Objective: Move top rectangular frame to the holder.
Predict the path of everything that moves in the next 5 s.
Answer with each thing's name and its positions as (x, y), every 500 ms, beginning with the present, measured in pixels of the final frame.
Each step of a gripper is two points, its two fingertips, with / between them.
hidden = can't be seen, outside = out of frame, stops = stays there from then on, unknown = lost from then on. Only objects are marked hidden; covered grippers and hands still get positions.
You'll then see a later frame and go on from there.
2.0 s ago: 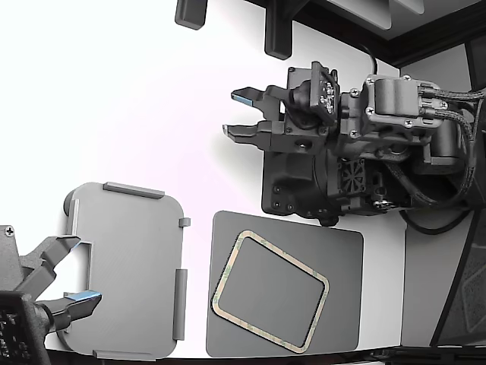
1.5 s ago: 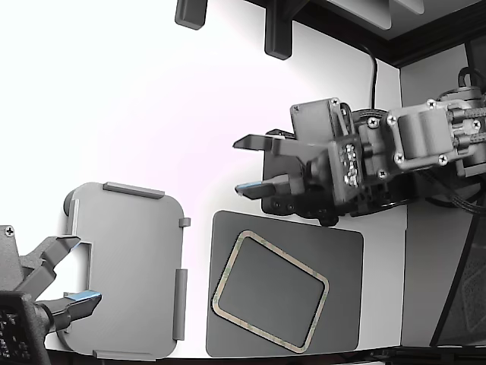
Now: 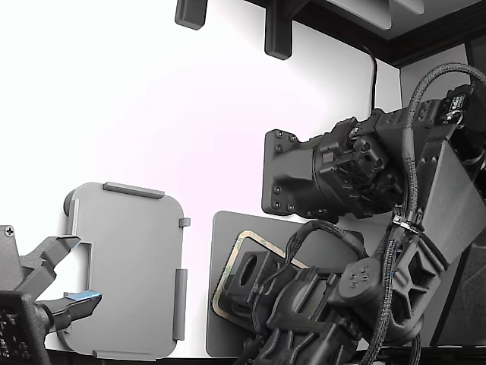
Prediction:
tan rectangular frame: (271, 292) (271, 292) (271, 292) (271, 292) (271, 292) (271, 292) (272, 292) (274, 293) (266, 299) (203, 309) (156, 287)
right gripper: (226, 283)/(245, 290) (225, 279)/(245, 286) (223, 275)/(244, 283) (222, 271)/(243, 280) (223, 271)/(241, 278) (224, 270)/(239, 276) (227, 270)/(237, 275) (229, 272)/(235, 276) (224, 269)/(229, 273) (193, 230)/(194, 238) (156, 201)/(155, 209)

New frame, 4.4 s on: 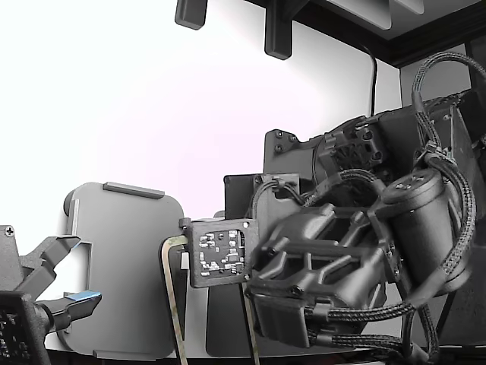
tan rectangular frame: (214, 314) (161, 287) (137, 283) (136, 280) (132, 275) (133, 273) (132, 274) (132, 274) stops
right gripper: (202, 237)/(203, 245) (159, 202)/(159, 210) (140, 198)/(139, 205) (139, 195)/(138, 203) (137, 193)/(136, 201) (137, 192)/(137, 199) (136, 192)/(136, 200) (135, 192)/(135, 200) (134, 193)/(133, 200) (133, 193)/(132, 201) (132, 191)/(131, 205)

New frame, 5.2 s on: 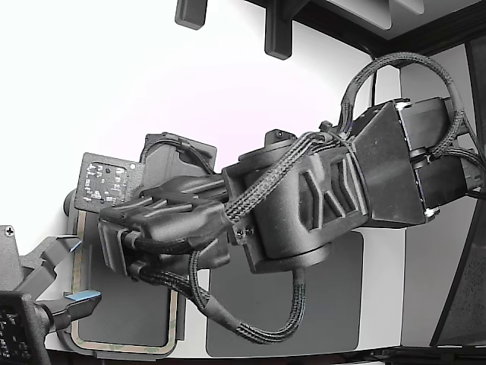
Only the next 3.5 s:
right gripper: (132, 190)/(130, 208) (137, 182)/(134, 205) (167, 91)/(153, 113) (196, 88)/(182, 114) (224, 85)/(212, 115) (235, 85)/(224, 117) (234, 87)/(224, 119) (234, 89)/(223, 122)

